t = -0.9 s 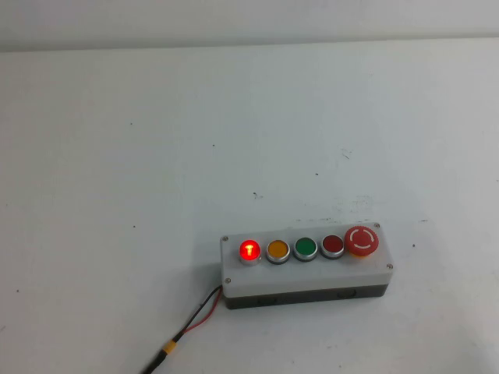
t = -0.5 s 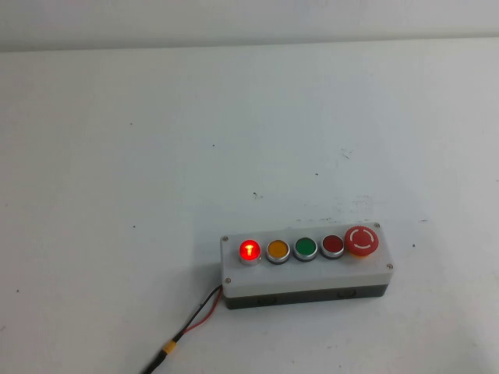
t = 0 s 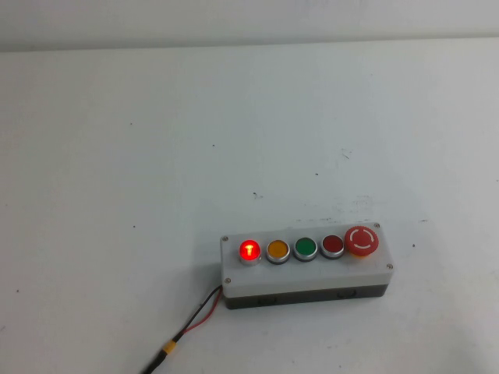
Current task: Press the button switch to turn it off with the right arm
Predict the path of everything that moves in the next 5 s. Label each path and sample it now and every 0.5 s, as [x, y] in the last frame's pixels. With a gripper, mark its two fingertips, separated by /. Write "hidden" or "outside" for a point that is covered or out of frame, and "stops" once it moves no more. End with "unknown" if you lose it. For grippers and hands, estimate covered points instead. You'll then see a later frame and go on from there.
robot's right gripper: outside outside outside outside [386, 259]/[386, 259] [253, 241]/[254, 241] [248, 243]/[248, 243] [251, 246]/[251, 246] [252, 236]/[252, 236] [359, 209]/[359, 209] [492, 296]/[492, 296]

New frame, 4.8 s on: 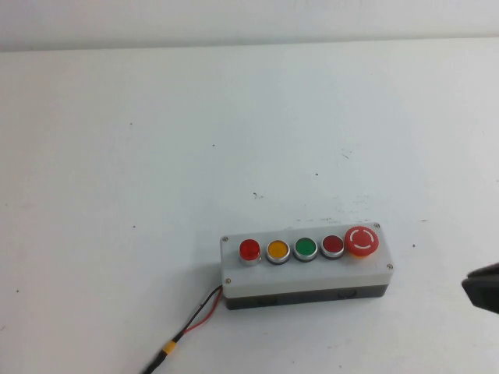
robot's right gripper: [469, 279]/[469, 278] [473, 283]/[473, 283] outside outside outside outside stops

